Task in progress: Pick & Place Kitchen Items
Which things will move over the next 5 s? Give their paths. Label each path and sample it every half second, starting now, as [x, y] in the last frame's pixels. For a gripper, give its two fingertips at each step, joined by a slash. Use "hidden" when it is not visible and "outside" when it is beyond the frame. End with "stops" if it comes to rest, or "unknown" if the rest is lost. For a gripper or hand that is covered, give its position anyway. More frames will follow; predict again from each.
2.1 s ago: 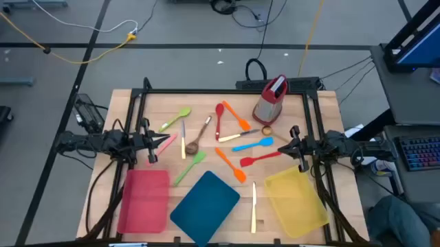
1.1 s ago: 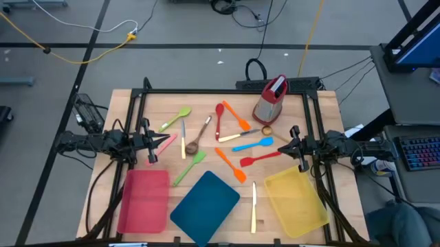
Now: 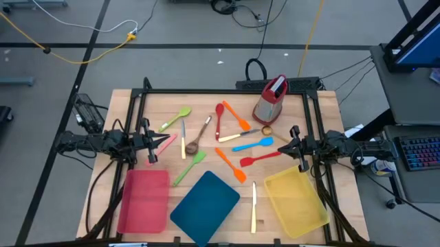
robot's right gripper: [277, 152]/[277, 152] [277, 152]/[277, 152] [277, 152]/[277, 152] [277, 152]/[277, 152] [277, 152]/[277, 152] [277, 152]/[277, 152] [277, 152]/[277, 152] [277, 152]/[277, 152] [277, 152]/[277, 152] [283, 146]/[283, 146] [286, 128]/[286, 128]

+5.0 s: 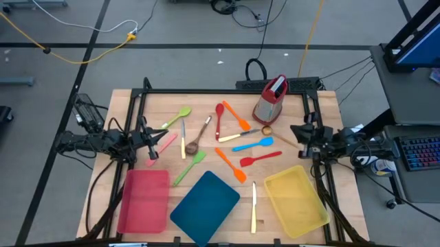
pink spatula: [160, 150] [160, 150] [160, 150] [160, 150] [160, 150] [160, 150] [160, 150] [161, 150] [164, 149] [173, 144] [181, 140]
robot's left gripper: [168, 130]/[169, 131] [166, 127]/[167, 129] [166, 116]/[171, 124] [172, 117]/[177, 123] [160, 139]/[165, 144] [156, 147]/[162, 152] [150, 152]/[156, 157] [158, 154]/[159, 155] [161, 151]/[162, 151] [172, 143]/[173, 144] [181, 138]/[182, 139]
robot's right gripper: [287, 129]/[287, 128] [280, 124]/[280, 124] [261, 129]/[264, 122] [255, 128]/[257, 122] [255, 129]/[257, 123] [260, 117]/[263, 112] [263, 111]/[267, 106] [257, 120]/[260, 114] [249, 125]/[250, 119] [218, 126]/[219, 120] [212, 126]/[214, 121]

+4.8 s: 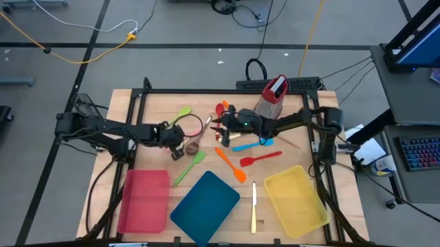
pink spatula: [179, 140] [183, 139] [183, 138] [184, 137] [184, 135] [183, 136] [179, 140] [168, 163] [153, 190] [149, 195] [151, 194]
cream-handled knife: [183, 139] [184, 139] [186, 139] [186, 139] [188, 135] stops
robot's left gripper: [180, 140]/[181, 141] [183, 138]/[183, 140] [194, 129]/[196, 136] [197, 131]/[198, 134] [198, 128]/[199, 131] [196, 129]/[197, 131] [197, 127]/[198, 130] [185, 152]/[187, 154] [162, 180]/[165, 182] [154, 184]/[158, 185] [158, 176]/[161, 177]

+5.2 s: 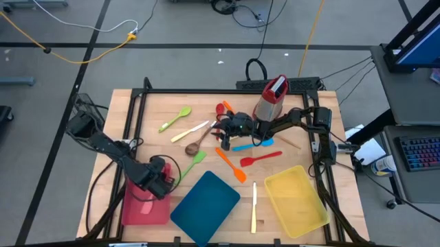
lime green spoon: [176, 119] [176, 119] [176, 119] [176, 119] [176, 119] [176, 119] [176, 118] [183, 125] [199, 142] [200, 173] [212, 195]
robot's left gripper: [157, 176]/[161, 179] [162, 171]/[166, 173] [170, 132]/[174, 137] [166, 113]/[171, 118] [169, 117]/[173, 122] [170, 120]/[175, 124] [173, 120]/[176, 123] [182, 117]/[183, 118] [199, 142]/[199, 144] [204, 175]/[204, 177] [212, 197]/[213, 199]
robot's right gripper: [212, 133]/[213, 128] [212, 133]/[213, 128] [210, 137]/[211, 132] [209, 143]/[211, 134] [209, 143]/[211, 135] [209, 143]/[211, 135] [209, 143]/[211, 135] [209, 143]/[211, 135] [211, 141]/[212, 133] [220, 133]/[223, 124] [224, 135]/[226, 127]

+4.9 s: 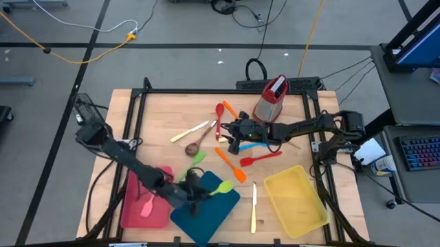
lime green spoon: [212, 193] [210, 201] [208, 201] [208, 202] [208, 205] [208, 208] stops
robot's left gripper: [213, 195]/[213, 197] [208, 203]/[209, 205] [207, 201]/[209, 204] [208, 202]/[209, 205] [208, 191]/[208, 194] [205, 147]/[207, 150] [203, 134]/[204, 136] [204, 132]/[206, 135] [205, 132]/[206, 132] [205, 129]/[205, 129] [203, 135]/[204, 137]
robot's right gripper: [223, 134]/[225, 126] [219, 132]/[221, 123] [218, 133]/[221, 125] [218, 140]/[220, 131] [218, 146]/[220, 137] [218, 154]/[220, 145] [220, 162]/[221, 153] [221, 168]/[222, 158] stops

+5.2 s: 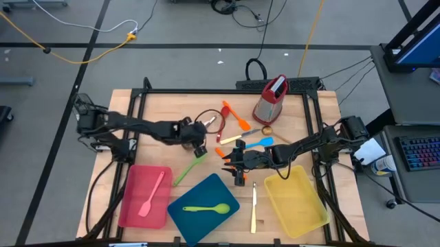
dark wooden spoon: [198, 134] [200, 134] [201, 132] [197, 132] [195, 158] [201, 187] [202, 198] [201, 200] [200, 203] [200, 207] [201, 209]
red spoon: [222, 123] [222, 123] [223, 123] [227, 126] [231, 128] stops
robot's left gripper: [203, 133]/[205, 137] [204, 130]/[207, 134] [208, 129]/[209, 130] [204, 128]/[204, 129] [202, 156]/[203, 158] [209, 193]/[209, 195] [206, 202]/[207, 204] [204, 199]/[205, 201] [204, 199]/[206, 203] [206, 199]/[207, 203] [210, 189]/[210, 194]
robot's right gripper: [222, 168]/[223, 158] [223, 168]/[224, 159] [223, 168]/[224, 159] [223, 168]/[224, 159] [224, 168]/[224, 159] [230, 168]/[230, 159] [225, 154]/[225, 145] [222, 140]/[224, 132] [222, 141]/[224, 133] [222, 148]/[223, 139] [227, 154]/[228, 146]

